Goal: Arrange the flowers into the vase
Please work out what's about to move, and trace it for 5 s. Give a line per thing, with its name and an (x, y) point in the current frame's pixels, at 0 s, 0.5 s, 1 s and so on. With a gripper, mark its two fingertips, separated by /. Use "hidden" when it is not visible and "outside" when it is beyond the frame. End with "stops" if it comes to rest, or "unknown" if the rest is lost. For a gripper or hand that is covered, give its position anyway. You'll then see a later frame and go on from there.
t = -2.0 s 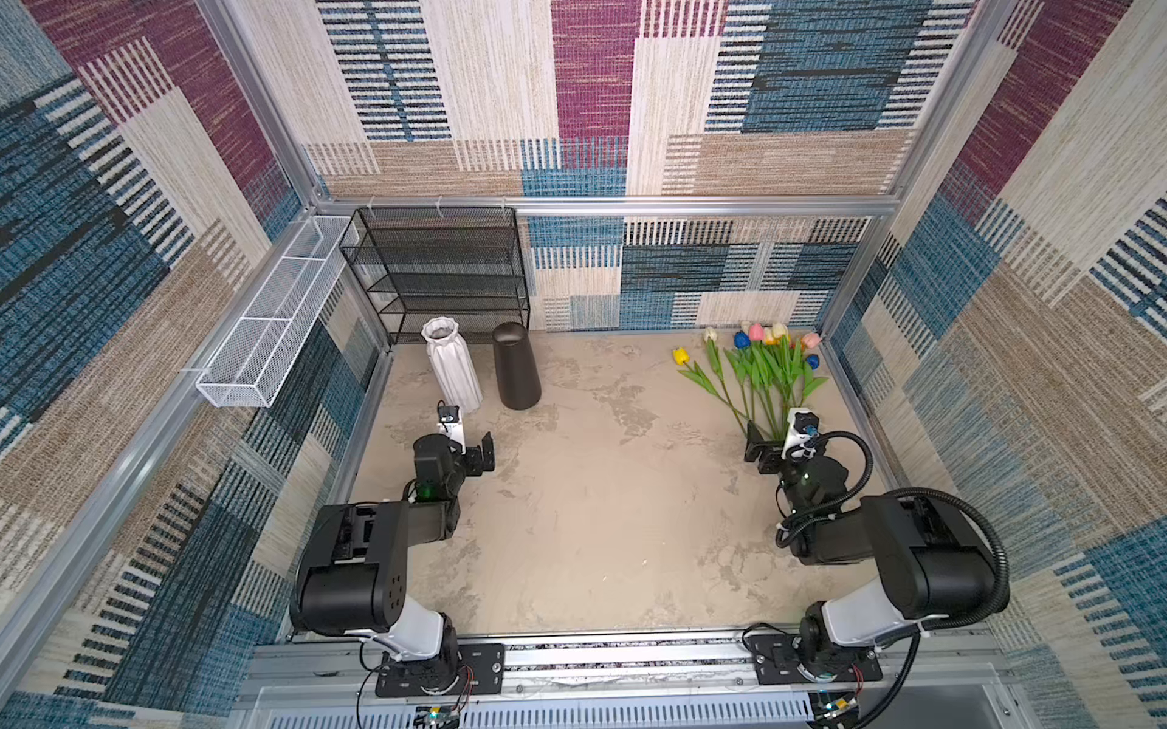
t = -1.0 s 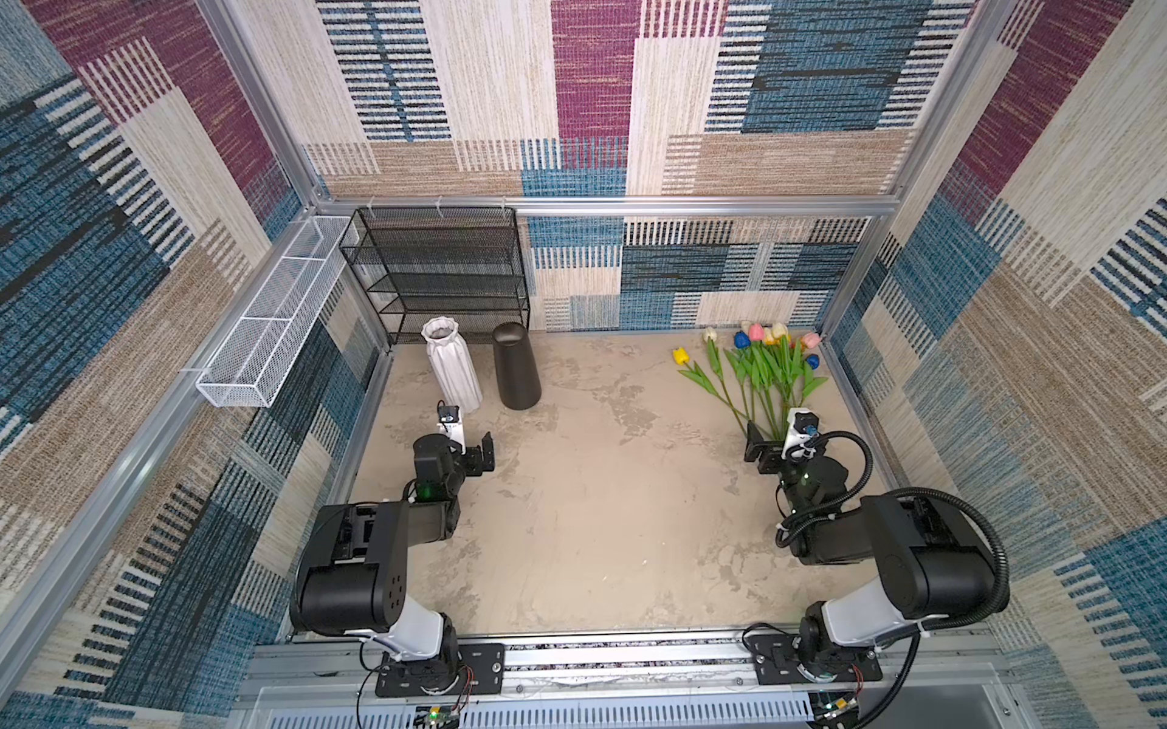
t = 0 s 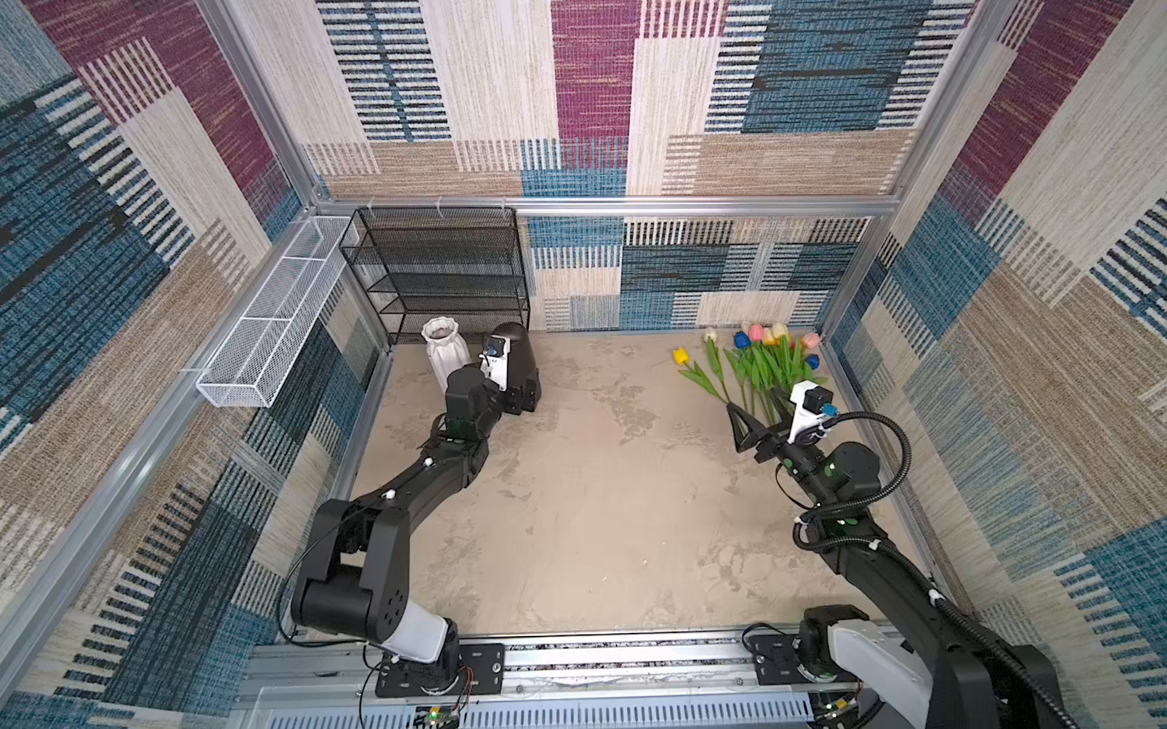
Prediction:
dark vase: (516, 366) (516, 366) (516, 366) (533, 378) (551, 390) (616, 449) (628, 463) (632, 458) (627, 461) stops
robot's left gripper: (492, 362)/(536, 371) (491, 340)/(533, 347) (498, 335)/(536, 342) (504, 335)/(538, 343) (544, 355)/(575, 371) (624, 412)/(648, 442) (637, 422)/(661, 454) (638, 420)/(663, 451) (633, 422)/(658, 454) (627, 417)/(655, 452) (614, 411)/(647, 451)
robot's right gripper: (730, 404)/(770, 390) (733, 412)/(773, 397) (733, 411)/(774, 397) (737, 404)/(779, 392) (738, 347)/(780, 344) (723, 335)/(742, 333) (716, 375)/(731, 372) (713, 394)/(726, 390) (713, 389)/(719, 387) (717, 387)/(720, 386) (716, 377)/(719, 376)

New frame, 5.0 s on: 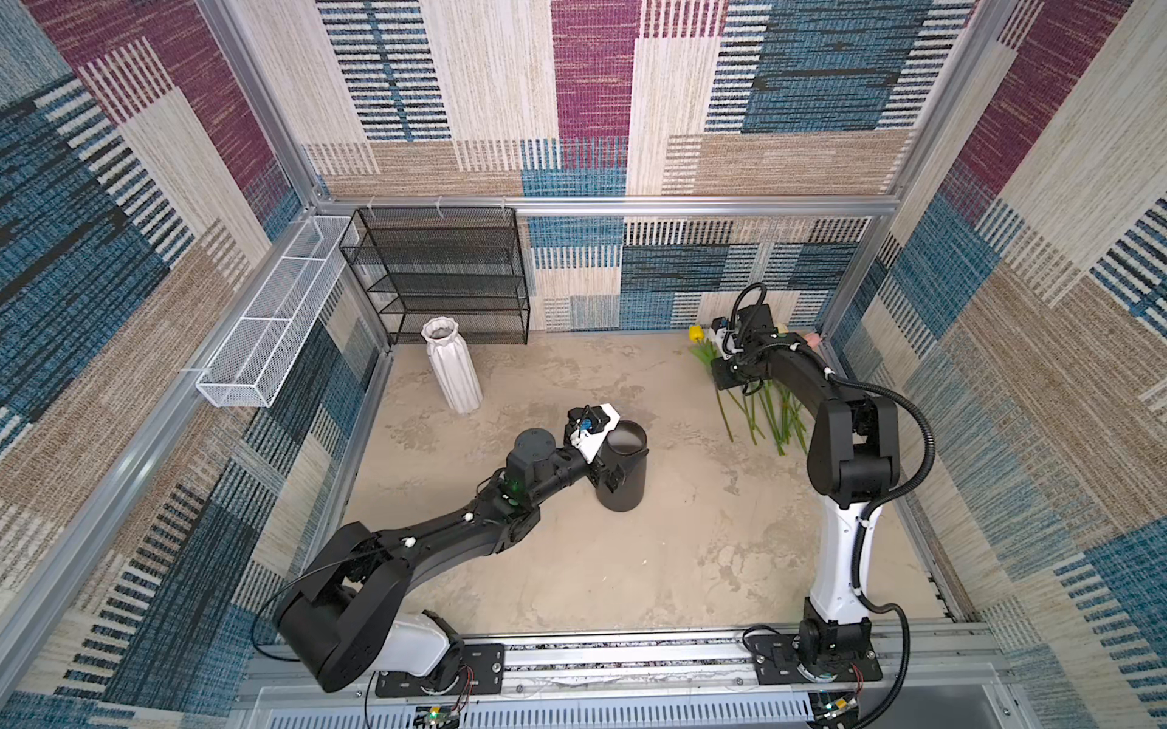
yellow tulip: (713, 377) (672, 340) (637, 317) (625, 351) (612, 385) (610, 410) (611, 432) stops
white tulip: (720, 383) (719, 383) (718, 383) (718, 383) (718, 383) (718, 383) (718, 383) (718, 383) (718, 383) (712, 384) (695, 392)
robot's left gripper: (614, 411)/(647, 451) (587, 410)/(624, 458) (556, 448)/(596, 484) (561, 454)/(599, 489) (566, 452)/(603, 486) (564, 448)/(603, 482) (556, 447)/(594, 487) (579, 493)/(603, 541) (578, 500)/(602, 547) (576, 498)/(601, 545) (568, 492)/(596, 538)
robot's right gripper: (716, 377)/(719, 376) (694, 336)/(697, 335) (627, 333)/(628, 330) (611, 358)/(613, 355) (611, 409)/(614, 403) (615, 419)/(621, 407) (656, 380)/(674, 365) (708, 371)/(727, 372) (708, 402)/(727, 402) (711, 397)/(714, 397) (697, 406)/(698, 406)

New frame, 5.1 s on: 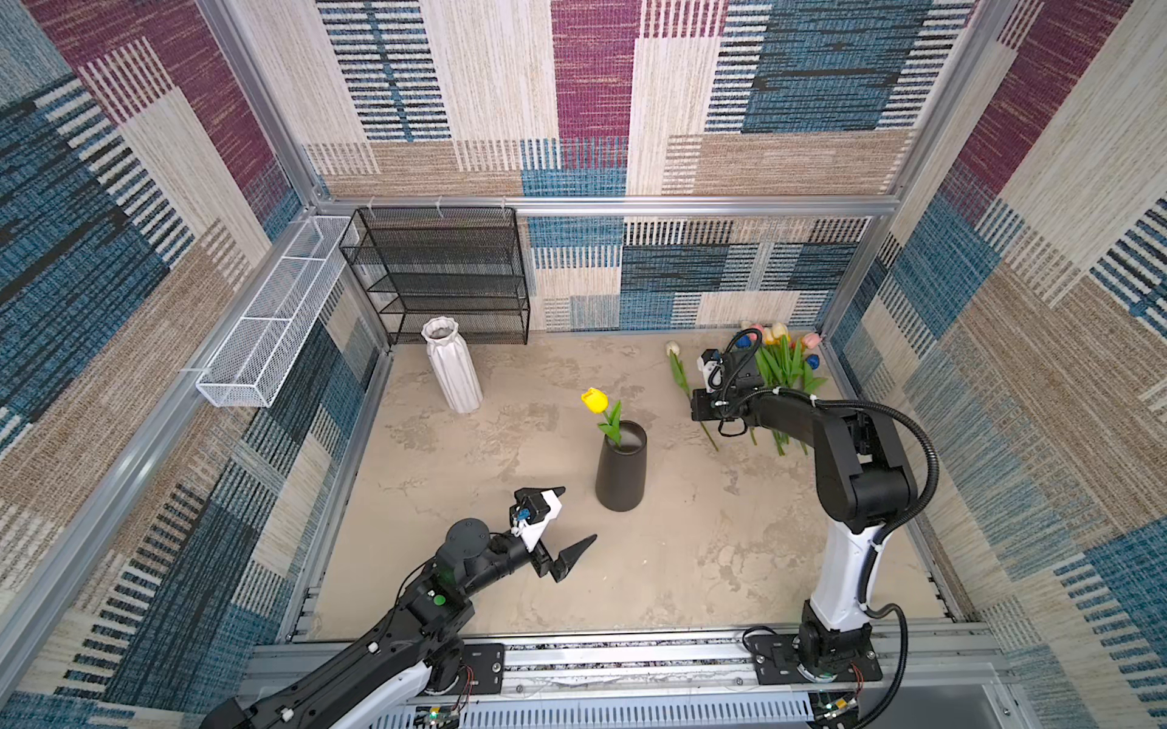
white tulip: (691, 394) (681, 359) (655, 321) (629, 320) (604, 328) (601, 354) (613, 410) (618, 421) stops
robot's left gripper: (565, 490)/(595, 536) (543, 481)/(581, 522) (543, 476)/(581, 517) (545, 478)/(583, 519) (546, 477)/(584, 518) (547, 478)/(585, 519) (551, 473)/(588, 512) (553, 458)/(591, 502) (569, 479)/(597, 532) (573, 494)/(599, 545) (571, 493)/(598, 546)
robot's right gripper: (691, 405)/(692, 405) (680, 388)/(681, 388) (664, 356)/(665, 355) (641, 359)/(642, 358) (615, 371)/(615, 370) (612, 387)/(613, 386) (621, 406)/(624, 398) (663, 383)/(682, 362) (699, 352)/(731, 351) (717, 373)/(744, 378) (713, 385)/(737, 389)

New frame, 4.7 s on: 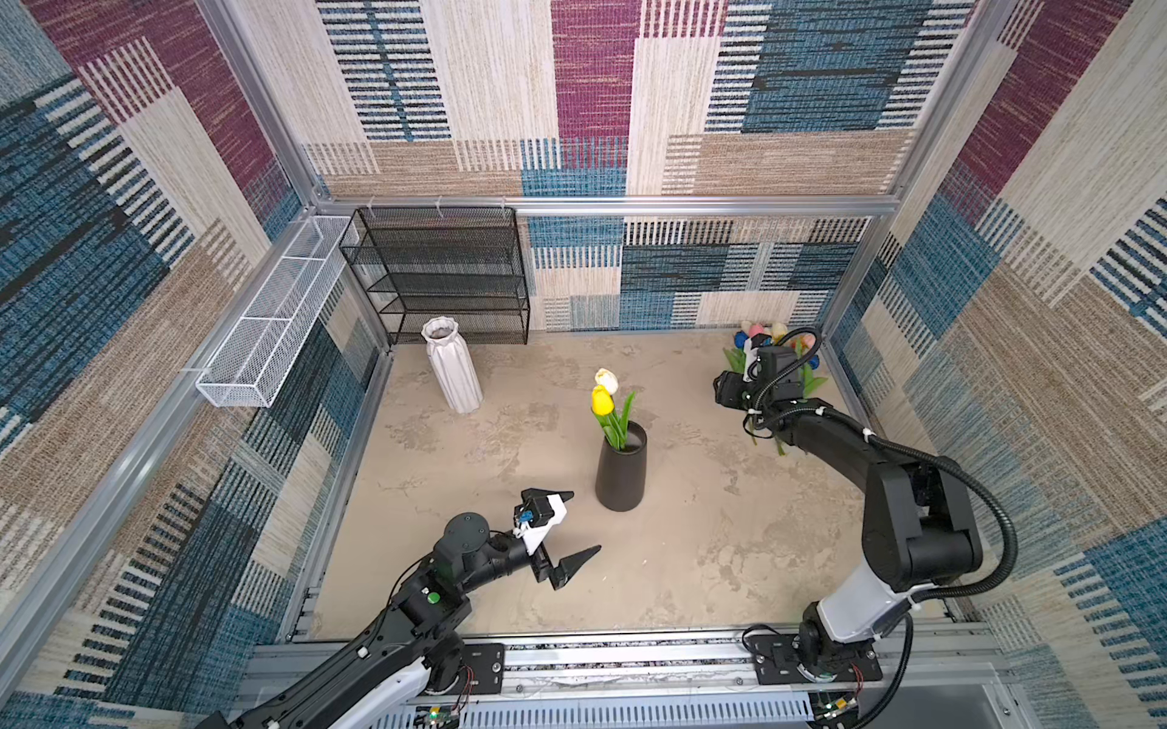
pink tulip: (773, 388) (773, 388) (773, 388) (773, 388) (773, 388) (773, 388) (773, 388) (765, 377) (713, 400) (694, 426) (695, 434)
yellow tulip: (786, 388) (786, 388) (786, 388) (786, 388) (786, 388) (786, 388) (786, 385) (775, 370) (722, 400) (702, 425) (702, 432)
orange-yellow tulip: (784, 385) (784, 385) (784, 385) (784, 385) (784, 385) (784, 385) (784, 383) (775, 370) (722, 398) (703, 426) (704, 434)
pale pink tulip: (795, 386) (795, 386) (795, 386) (795, 386) (795, 386) (795, 386) (793, 386) (782, 377) (729, 407) (711, 430) (711, 436)
cream tulip: (784, 379) (784, 379) (784, 379) (784, 379) (784, 379) (784, 379) (787, 377) (772, 366) (717, 395) (686, 436) (680, 450)
robot's left gripper: (573, 495)/(599, 546) (574, 495)/(600, 547) (578, 497)/(602, 548) (574, 492)/(601, 542) (573, 490)/(600, 539) (573, 488)/(601, 537) (570, 486)/(599, 535) (565, 481)/(597, 528) (565, 476)/(598, 521) (559, 480)/(593, 523) (555, 477)/(591, 520)
robot's right gripper: (715, 382)/(739, 387) (723, 391)/(746, 395) (734, 396)/(751, 399) (773, 384)/(787, 387) (780, 403)/(791, 406) (781, 408)/(792, 411) (784, 401)/(788, 402) (767, 385)/(771, 387) (709, 404)/(712, 404) (690, 459)/(716, 461) (699, 447)/(720, 447)

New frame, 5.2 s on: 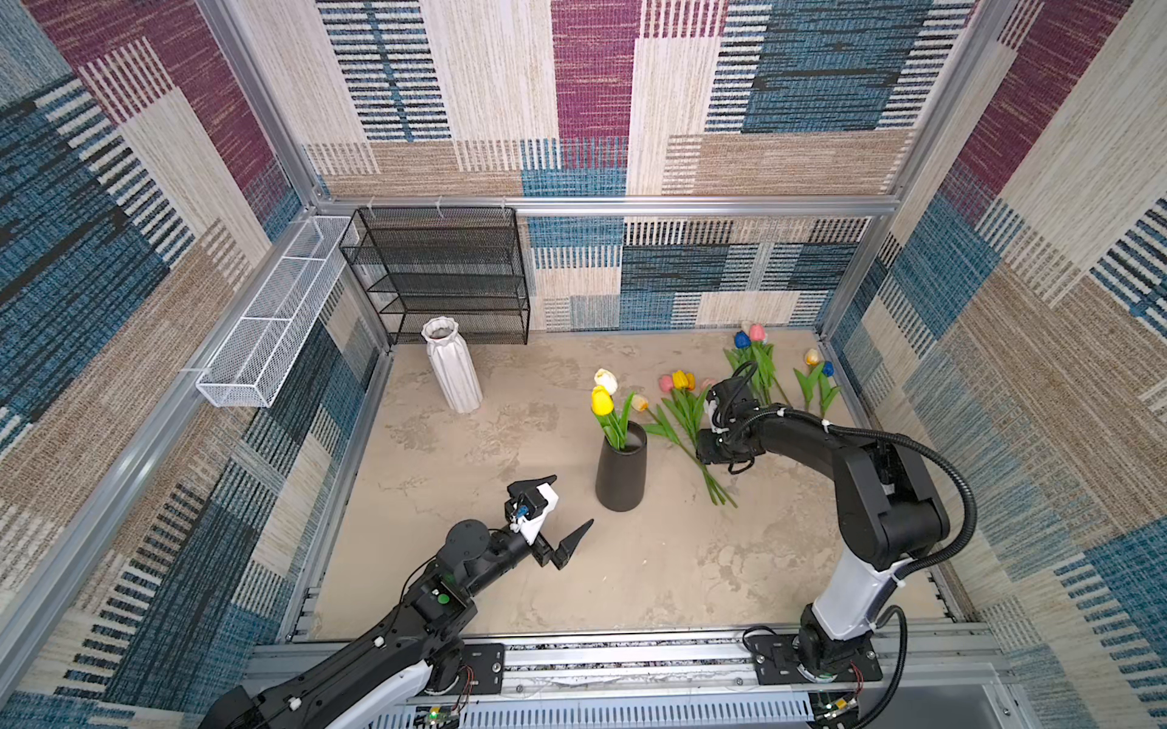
pink tulip: (695, 434) (697, 432) (698, 401) (700, 339) (669, 328) (638, 350) (626, 362) (619, 369) (613, 374) stops
yellow tulip: (702, 432) (704, 430) (709, 397) (716, 340) (691, 333) (658, 354) (647, 363) (643, 367) (636, 372) stops
orange-yellow tulip: (704, 434) (704, 430) (707, 397) (711, 336) (679, 323) (645, 341) (636, 353) (630, 360) (623, 365) stops
pale pink tulip: (711, 436) (711, 432) (715, 401) (718, 342) (684, 325) (645, 339) (636, 347) (630, 350) (625, 354) stops
robot's right gripper: (697, 455)/(718, 454) (692, 438)/(698, 437) (698, 402)/(702, 402) (705, 344)/(708, 343) (663, 358)/(664, 355) (638, 369)/(639, 366) (631, 380)/(631, 377) stops

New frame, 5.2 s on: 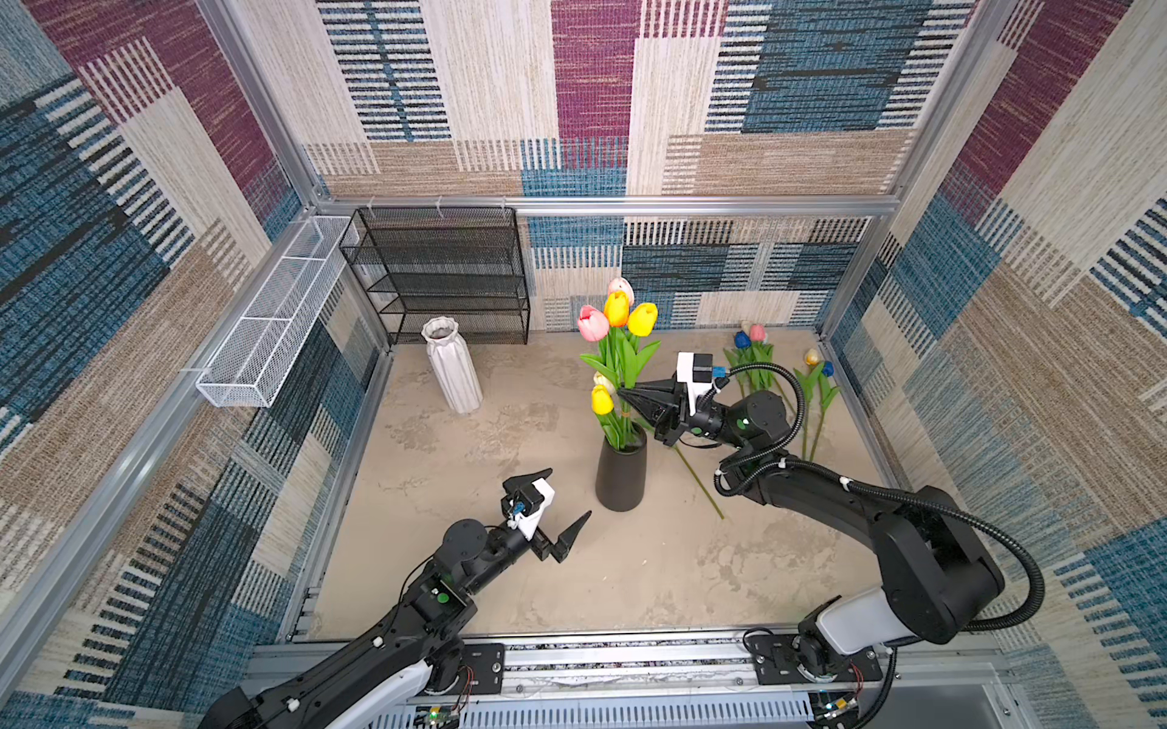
pink tulip: (611, 377) (615, 396) (624, 410) (622, 421) stops
yellow tulip: (633, 374) (633, 397) (638, 417) (637, 429) stops
orange-yellow tulip: (620, 368) (624, 387) (633, 405) (631, 417) stops
pale pink tulip: (622, 359) (628, 381) (641, 402) (640, 414) stops
cream tulip: (678, 452) (678, 452) (678, 452) (678, 452) (678, 452) (678, 452) (678, 452) (680, 453) (688, 434) (706, 394) (728, 397)
robot's left gripper: (552, 471)/(589, 512) (551, 472)/(589, 513) (548, 473)/(586, 513) (550, 472)/(588, 512) (553, 469)/(590, 510) (553, 457)/(592, 500) (560, 475)/(594, 520) (565, 477)/(597, 523) (564, 475)/(597, 521) (562, 444)/(599, 485) (578, 437)/(608, 464)
robot's right gripper: (621, 390)/(621, 386) (623, 405)/(625, 401) (631, 418)/(640, 404) (624, 416)/(635, 402) (631, 429)/(650, 406) (661, 430)/(685, 410) (680, 442)/(697, 440) (665, 445)/(679, 441) (680, 450)/(682, 450) (707, 386)/(709, 385) (710, 403)/(711, 400)

